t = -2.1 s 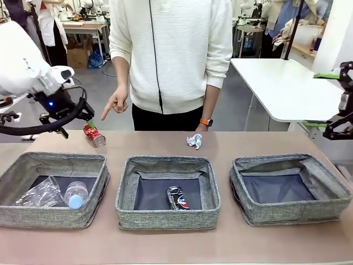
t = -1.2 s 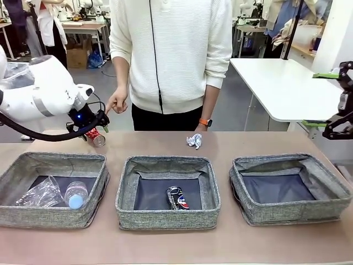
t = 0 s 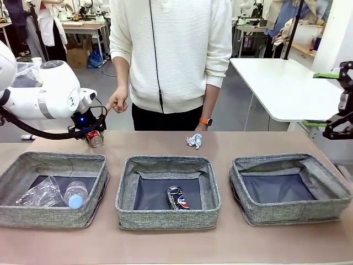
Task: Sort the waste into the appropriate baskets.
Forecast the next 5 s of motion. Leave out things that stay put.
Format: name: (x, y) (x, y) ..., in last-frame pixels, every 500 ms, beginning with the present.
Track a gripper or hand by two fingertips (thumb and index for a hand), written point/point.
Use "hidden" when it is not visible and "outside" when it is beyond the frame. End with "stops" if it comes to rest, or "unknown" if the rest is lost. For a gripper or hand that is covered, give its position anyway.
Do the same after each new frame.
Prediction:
crushed red soda can: (93, 136) (92, 137) (89, 136) (66, 121) (45, 133) (49, 140) (97, 111) (139, 57) (159, 34) (162, 31) (162, 31)
hand on the left: (120, 110)/(103, 119) (119, 110)/(102, 119) (119, 110)/(102, 120) (124, 122)/(115, 128) (121, 131)/(117, 135) (119, 133)/(115, 138) (119, 133)/(115, 139) (126, 133)/(121, 138) (132, 132)/(127, 138) (134, 132)/(130, 138) (136, 132)/(131, 138)
hand on the right: (195, 133)/(199, 139) (194, 133)/(198, 139) (193, 133)/(197, 139) (188, 133)/(192, 139) (183, 132)/(188, 138) (181, 132)/(185, 138) (182, 132)/(187, 138) (189, 132)/(193, 138) (195, 132)/(199, 138) (197, 132)/(201, 138) (198, 132)/(202, 138)
robot's left gripper: (99, 139)/(93, 141) (98, 140)/(90, 142) (95, 139)/(90, 141) (73, 122)/(67, 123) (45, 144)/(37, 145) (46, 144)/(38, 145) (109, 116)/(99, 118) (152, 60)/(140, 62) (174, 37)/(161, 41) stops

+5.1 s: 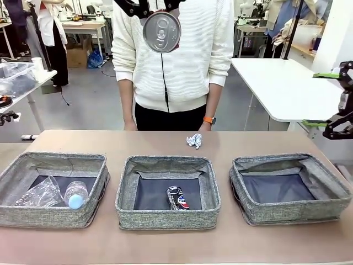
crushed red soda can: (162, 31) (162, 31) (162, 31) (162, 31) (163, 104) (164, 175) (159, 194) (153, 200) (152, 203) stops
hand on the left: (137, 132)/(132, 138) (155, 120)/(156, 129) (163, 117)/(156, 131) (161, 118)/(150, 132) (161, 118)/(150, 132) outside outside outside outside (133, 129)/(127, 134) (116, 131)/(111, 137)
hand on the right: (198, 132)/(202, 138) (198, 132)/(202, 138) (198, 132)/(202, 138) (198, 132)/(202, 137) (198, 132)/(202, 137) (197, 132)/(202, 137) (197, 132)/(202, 137) (197, 132)/(201, 137) (195, 132)/(199, 137) (184, 131)/(189, 137) (181, 132)/(186, 137)
robot's left gripper: (174, 38)/(161, 41) (174, 38)/(161, 41) (174, 38)/(161, 41) (174, 38)/(161, 41) (174, 98)/(163, 100) (172, 192)/(163, 193) (180, 177)/(161, 180) (183, 175)/(158, 179) (188, 168)/(155, 175) (152, 114)/(129, 137) (10, 89)/(23, 129)

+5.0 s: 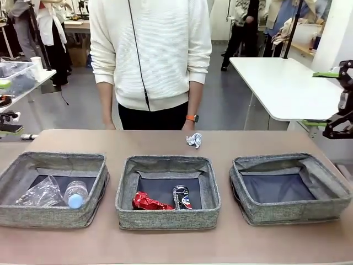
hand on the left: (116, 131)/(111, 137) (123, 131)/(118, 137) (136, 132)/(131, 137) (141, 132)/(136, 137) (140, 132)/(135, 137) (139, 132)/(134, 137) stops
hand on the right: (181, 132)/(186, 137) (187, 132)/(191, 137) (194, 131)/(198, 137) (194, 120)/(197, 129) (188, 106)/(194, 122) (184, 104)/(197, 124) (183, 103)/(196, 123) (182, 103)/(195, 123) (181, 102)/(193, 122) stops
robot's right gripper: (305, 121)/(314, 78) (305, 121)/(314, 78) (305, 121)/(314, 78) (305, 121)/(314, 78) (305, 121)/(314, 78) (305, 121)/(314, 78) (272, 129)/(269, 93) (232, 133)/(215, 113) (230, 137)/(212, 119) (222, 137)/(205, 128) (211, 142)/(194, 136)

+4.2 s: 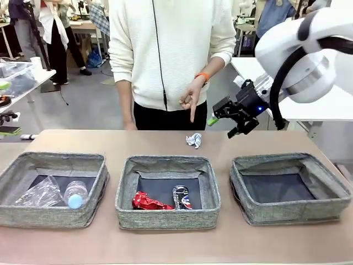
crumpled white paper: (194, 141) (194, 141) (194, 141) (194, 141) (194, 141) (193, 141) (195, 141) (233, 138) (246, 129) (220, 111) (194, 94)
hand on the left: (137, 132)/(132, 137) (137, 132)/(132, 137) (136, 132)/(131, 137) (136, 132)/(131, 138) (136, 132)/(131, 138) (136, 132)/(131, 138) (136, 132)/(131, 138) (130, 132)/(125, 138) (126, 132)/(121, 137) (124, 132)/(120, 137) (122, 132)/(118, 137)
hand on the right: (180, 102)/(192, 122) (180, 102)/(191, 122) (179, 102)/(191, 122) (179, 102)/(190, 122) (178, 103)/(190, 123) (178, 103)/(190, 123) (180, 103)/(191, 123) (186, 121)/(193, 130) (189, 131)/(194, 136) (187, 131)/(192, 136) (186, 132)/(191, 137)
robot's right gripper: (228, 137)/(210, 125) (218, 138)/(200, 131) (206, 142)/(189, 136) (202, 141)/(187, 134) (194, 141)/(191, 140) (194, 142)/(191, 141) (194, 142)/(193, 141) (238, 130)/(236, 129) (248, 150)/(246, 149) (246, 146)/(243, 145) (195, 103)/(192, 103)

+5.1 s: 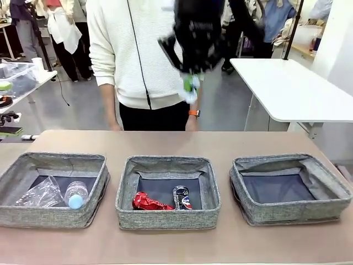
crumpled white paper: (189, 90) (180, 60) (172, 31) (170, 32) (169, 33) (169, 33) (168, 33) (173, 35) (234, 68) (284, 150) (283, 184)
hand on the left: (122, 132)/(117, 137) (129, 132)/(125, 138) (137, 132)/(132, 138) stops
hand on the right: (186, 132)/(190, 137) (191, 132)/(195, 137) (196, 132)/(200, 137) (198, 132)/(202, 138) (200, 132)/(205, 138) (201, 121)/(200, 128) (228, 119)/(248, 131) (235, 121)/(260, 134) stops
robot's right gripper: (192, 86)/(188, 87) (182, 33)/(178, 33) (176, 33)/(173, 33) (173, 35)/(170, 36) (174, 35)/(170, 36) (174, 35)/(170, 36) (174, 35)/(170, 36) (174, 36)/(170, 36) (243, 67)/(240, 67) (296, 163)/(294, 162) (277, 189)/(275, 188)

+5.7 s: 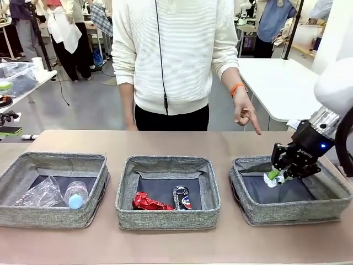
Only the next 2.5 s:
crumpled white paper: (275, 178) (270, 195) stops
hand on the left: (138, 132)/(133, 138) (135, 133)/(130, 139) (128, 133)/(124, 138) (121, 132)/(117, 138) (121, 132)/(116, 138) (127, 132)/(122, 137)
hand on the right: (236, 121)/(260, 135) (232, 120)/(256, 132) (216, 124)/(232, 131) (201, 128)/(207, 131) (192, 132)/(197, 137) (194, 132)/(198, 138)
robot's right gripper: (290, 185)/(264, 171) (284, 176)/(265, 164) (273, 161)/(251, 141) (256, 102)/(258, 64) (256, 135)/(255, 100) (257, 126)/(258, 90)

